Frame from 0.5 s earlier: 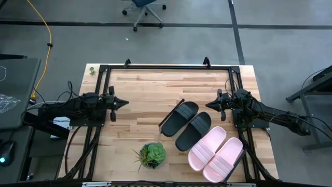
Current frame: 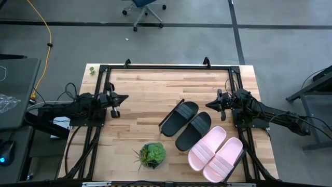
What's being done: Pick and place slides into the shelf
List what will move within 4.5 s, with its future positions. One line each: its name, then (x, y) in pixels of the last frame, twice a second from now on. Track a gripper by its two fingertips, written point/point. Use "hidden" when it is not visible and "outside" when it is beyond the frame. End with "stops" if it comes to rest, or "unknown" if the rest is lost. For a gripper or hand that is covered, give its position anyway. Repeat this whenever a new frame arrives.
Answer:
robot's left gripper: (129, 96)/(129, 96) (131, 101)/(131, 101) (132, 104)/(132, 104) stops

